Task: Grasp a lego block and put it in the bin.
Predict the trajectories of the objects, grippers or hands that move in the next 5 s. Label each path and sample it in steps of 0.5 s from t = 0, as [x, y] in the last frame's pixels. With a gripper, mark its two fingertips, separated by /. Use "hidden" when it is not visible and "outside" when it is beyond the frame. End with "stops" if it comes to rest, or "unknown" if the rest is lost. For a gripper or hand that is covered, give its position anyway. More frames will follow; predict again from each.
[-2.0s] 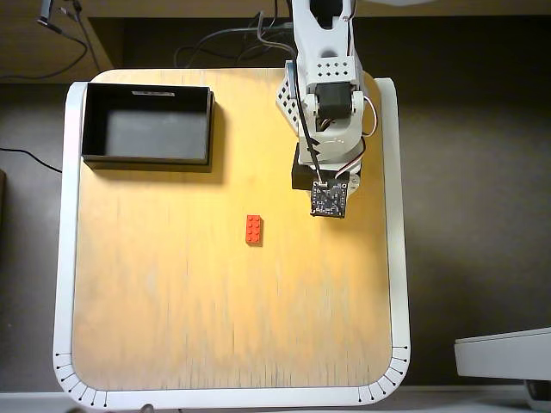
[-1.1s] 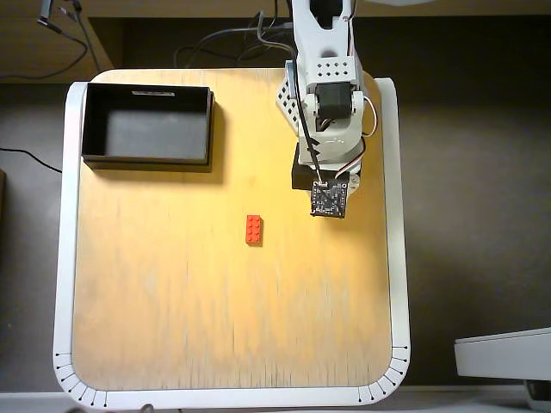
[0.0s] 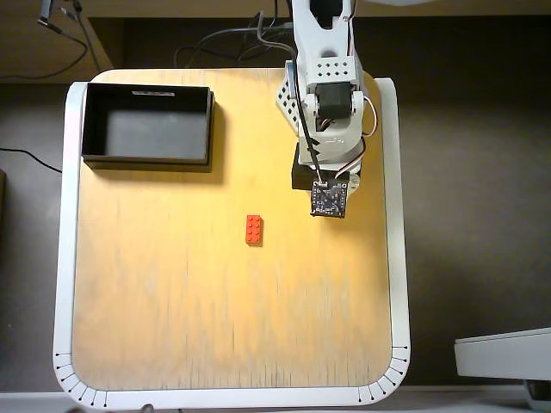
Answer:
gripper: [372, 288]/[372, 288] [372, 288]/[372, 288] [371, 288]/[371, 288] [371, 299]/[371, 299] [314, 333]/[313, 332] [179, 313]/[188, 313] [158, 326]/[181, 320] [161, 344]/[181, 333] [170, 355]/[188, 341] [172, 359]/[189, 344] [173, 359]/[189, 345]

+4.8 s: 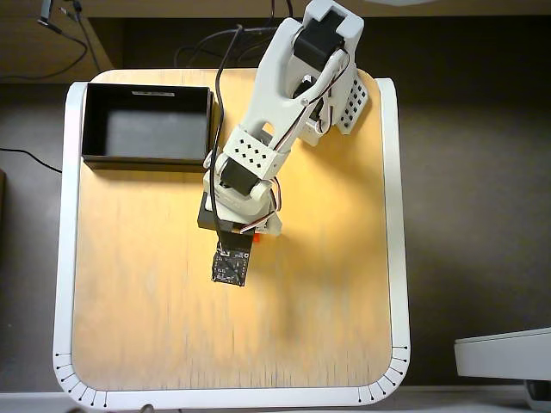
red lego brick: [253, 230] hidden hidden [200, 231] [162, 175] [137, 131] [146, 125] [156, 118] [158, 129] [159, 145] hidden
gripper: [173, 359]/[191, 344] [173, 359]/[180, 353] [173, 358]/[177, 354] [137, 332]/[140, 330] [43, 205]/[46, 206] [11, 119]/[17, 122] [7, 117]/[13, 119] outside/[6, 131] outside/[11, 136] outside [28, 217]/[30, 216]

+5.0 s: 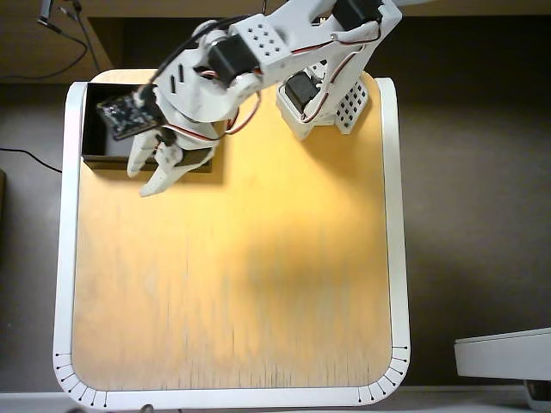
gripper: [28, 217]/[30, 216] [227, 211]/[226, 211] [359, 226]/[359, 226] [361, 263]/[360, 264] [351, 290]/[350, 290] stops

